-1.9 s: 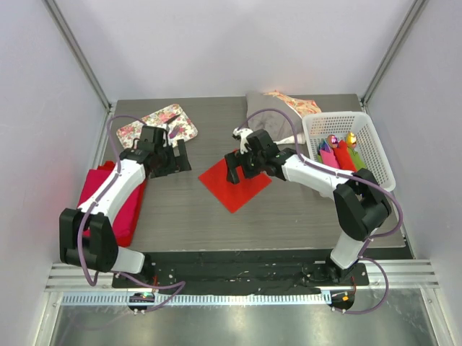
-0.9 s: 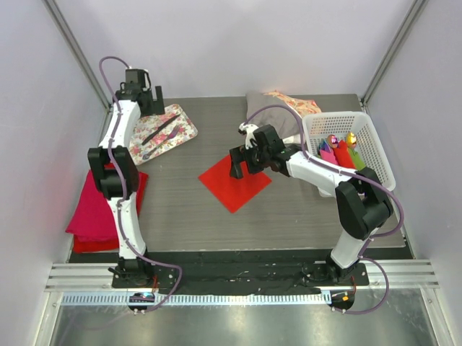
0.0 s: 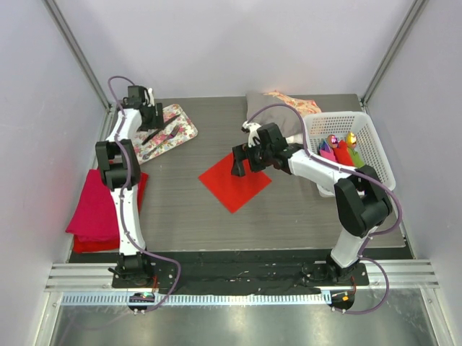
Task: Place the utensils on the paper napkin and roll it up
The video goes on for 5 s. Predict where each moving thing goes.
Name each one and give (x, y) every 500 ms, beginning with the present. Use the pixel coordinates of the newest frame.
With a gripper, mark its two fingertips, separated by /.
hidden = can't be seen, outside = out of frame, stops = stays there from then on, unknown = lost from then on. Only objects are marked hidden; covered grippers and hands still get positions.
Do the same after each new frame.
black knife: (161, 129) (161, 129) (159, 129) (159, 131) (158, 132) (173, 132) (204, 146) (232, 170) stops
robot's left gripper: (149, 130)/(164, 128) (154, 129)/(165, 128) (158, 132)/(162, 132) (160, 133)/(162, 133) (159, 135)/(161, 135) (162, 126)/(164, 126) (206, 139)/(208, 139) (231, 170)/(233, 170) stops
robot's right gripper: (233, 172)/(251, 165) (235, 170)/(253, 164) (234, 170)/(252, 163) (234, 169)/(252, 163) (234, 169)/(252, 163) (234, 166)/(252, 161) (246, 161)/(267, 161) (261, 162)/(282, 166) stops

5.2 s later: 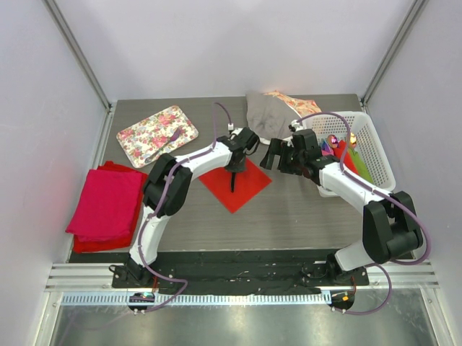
robot's left gripper: (234, 171)/(236, 171) (231, 171)/(238, 171) (210, 138)/(229, 138) (193, 145)/(202, 144) (224, 165)/(228, 164) (224, 169)/(227, 169) (223, 172)/(226, 172) stops
robot's right gripper: (262, 164)/(283, 168) (262, 164)/(283, 168) (261, 164)/(281, 168) (255, 157)/(257, 158) (249, 145)/(249, 145) (249, 148)/(250, 148) (244, 148)/(247, 149) (243, 147)/(247, 148) stops

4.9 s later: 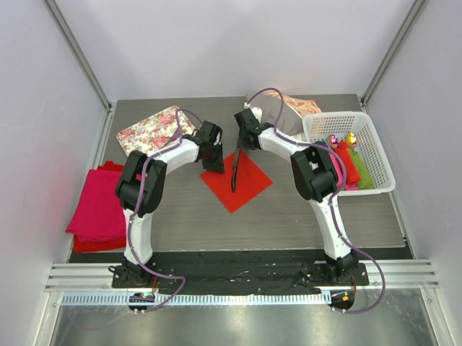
purple metallic fork: (163, 146) hidden (163, 146) (163, 146) (164, 145) (163, 144) (169, 124) (223, 152) (239, 165) (240, 169) (240, 170)
floral tray: (157, 136) (157, 136) (157, 136) (157, 136) (157, 136) (159, 140) (161, 145) stops
robot's left gripper: (221, 171)/(223, 171) (218, 157)/(222, 157) (164, 126)/(179, 123) (157, 139)/(168, 140) (161, 145)/(171, 145) (166, 144)/(166, 144) (168, 125)/(168, 125) (238, 155)/(238, 155) (239, 164)/(240, 164) stops
robot's right gripper: (241, 146)/(246, 146) (238, 144)/(248, 145) (238, 124)/(257, 128) (239, 137)/(259, 140) (239, 136)/(259, 140) (240, 136)/(260, 141) (242, 138)/(262, 143) (263, 145)/(284, 152) (269, 149)/(289, 156) stops

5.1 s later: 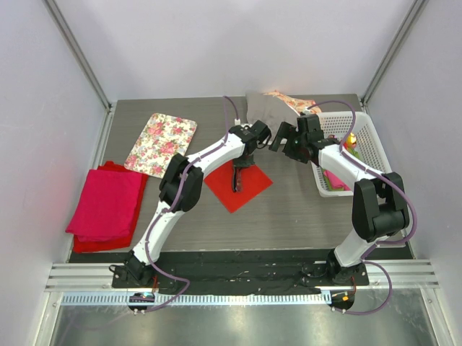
robot's left gripper: (239, 168)/(240, 168) (237, 167)/(241, 168) (217, 151)/(242, 153) (213, 175)/(232, 188) (216, 182)/(228, 203) (226, 196)/(229, 209) (232, 208)/(232, 216) (235, 211)/(234, 215) (236, 214)/(236, 214) (241, 200)/(241, 200) (240, 193)/(240, 193)
robot's right gripper: (271, 148)/(291, 156) (271, 147)/(291, 155) (266, 148)/(285, 156) (259, 150)/(276, 157) (256, 154)/(273, 161) (255, 158)/(272, 164) (254, 159)/(271, 166) stops

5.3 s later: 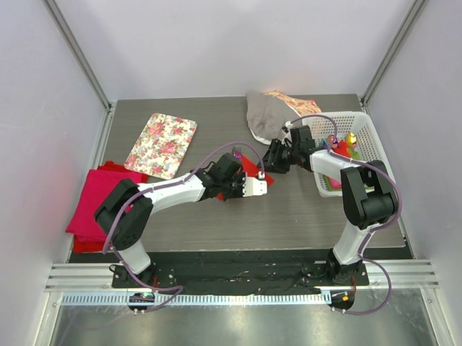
robot's left gripper: (240, 191)/(240, 191) (241, 188)/(241, 188) (241, 182)/(241, 182) (240, 181)/(240, 181) (240, 179)/(240, 179) (239, 179)/(239, 179) (239, 178)/(239, 178) (239, 179)/(239, 179) (238, 175)/(240, 180) (220, 152)/(236, 162) (211, 176)/(231, 173)
robot's right gripper: (258, 166)/(265, 170) (255, 172)/(258, 174) (254, 177)/(256, 178) (253, 180)/(255, 181) (250, 186)/(251, 187) (248, 187)/(249, 188) stops

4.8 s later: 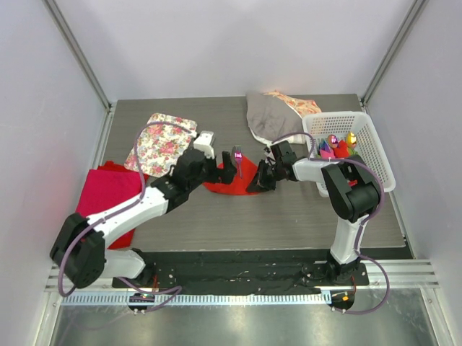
robot's left gripper: (214, 165)/(236, 169) (223, 178)/(229, 176) (232, 183)/(232, 183) (230, 188)/(230, 188) (227, 188)/(227, 188) (225, 188)/(225, 188) (225, 188)/(225, 188) (223, 189)/(223, 189) (221, 191)/(221, 191) stops

